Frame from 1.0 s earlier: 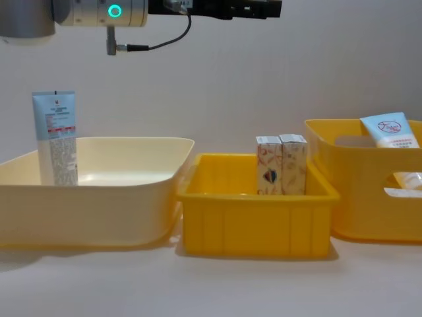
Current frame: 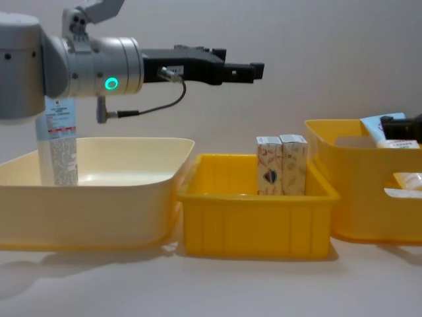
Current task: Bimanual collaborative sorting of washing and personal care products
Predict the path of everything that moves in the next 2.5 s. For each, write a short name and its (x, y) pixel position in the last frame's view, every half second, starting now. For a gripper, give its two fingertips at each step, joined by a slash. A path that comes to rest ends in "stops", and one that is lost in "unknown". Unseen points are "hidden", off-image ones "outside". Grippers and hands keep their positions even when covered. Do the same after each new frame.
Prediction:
left gripper: (260, 71)/(222, 56) (244, 96)/(202, 79) (229, 120)/(182, 101) (210, 138)/(158, 118) (192, 150)/(135, 129) (185, 154)/(127, 131)
right gripper: (386, 125)/(421, 114) (377, 136)/(421, 126) (368, 146)/(421, 137) (365, 151)/(421, 141) stops

